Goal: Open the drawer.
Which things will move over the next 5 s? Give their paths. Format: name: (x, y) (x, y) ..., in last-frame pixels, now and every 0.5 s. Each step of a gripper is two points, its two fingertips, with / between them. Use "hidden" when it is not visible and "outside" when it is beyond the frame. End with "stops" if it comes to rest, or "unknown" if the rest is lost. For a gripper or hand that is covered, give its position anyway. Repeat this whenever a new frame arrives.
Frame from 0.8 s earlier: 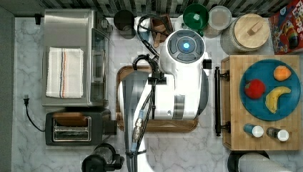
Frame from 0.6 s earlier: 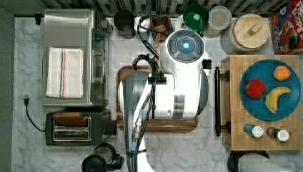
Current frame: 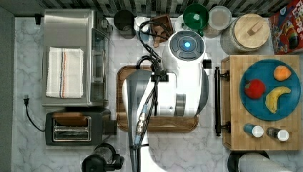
gripper: (179, 88)/(161, 72) (191, 84)/(169, 75) (213, 92)/(191, 86) (230, 96)/(209, 89) (230, 89)/(208, 84) (230, 85)/(208, 82) (228, 93)/(208, 90) (222, 106)/(203, 103) (222, 108)/(203, 104) (221, 102)/(203, 97) (217, 99)/(199, 92)

